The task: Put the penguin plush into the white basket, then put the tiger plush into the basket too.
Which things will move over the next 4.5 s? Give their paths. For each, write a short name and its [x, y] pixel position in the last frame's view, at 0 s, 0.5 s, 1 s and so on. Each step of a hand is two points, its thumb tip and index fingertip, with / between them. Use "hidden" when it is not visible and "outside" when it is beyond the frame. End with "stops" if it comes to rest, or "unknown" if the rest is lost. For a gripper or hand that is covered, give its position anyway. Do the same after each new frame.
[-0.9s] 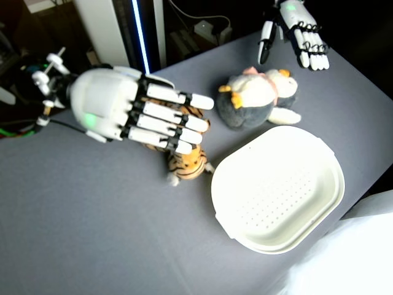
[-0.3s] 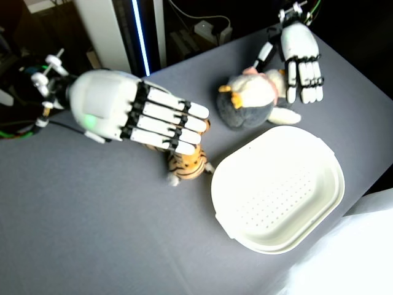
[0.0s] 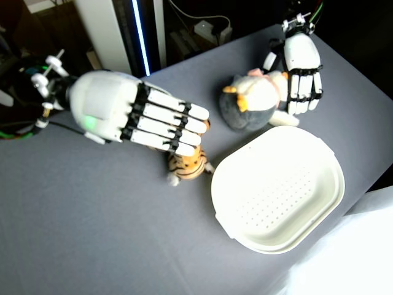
gray and white penguin plush: [259, 100] [254, 87] [296, 114] [300, 133] [302, 144] stops
orange striped tiger plush: [181, 141] [181, 141] [181, 141] [181, 141] [181, 141] [181, 141] [178, 141] [189, 144] [237, 184] [252, 200]
left robot hand: [171, 96]/[207, 115] [173, 96]/[206, 117] [173, 96]/[206, 117] [171, 95]/[206, 116] [164, 94]/[201, 106] [156, 104]/[192, 102] [160, 118]/[188, 118] [171, 118]/[196, 110] [225, 147]/[252, 141] [221, 134]/[256, 138]
right robot hand: [262, 78]/[290, 113] [265, 65]/[282, 90] [297, 85]/[329, 116] [285, 91]/[345, 110] [266, 80]/[333, 86] [245, 57]/[301, 53] [245, 55]/[303, 50] [246, 55]/[304, 50] [248, 57]/[305, 53] [251, 56]/[311, 52]

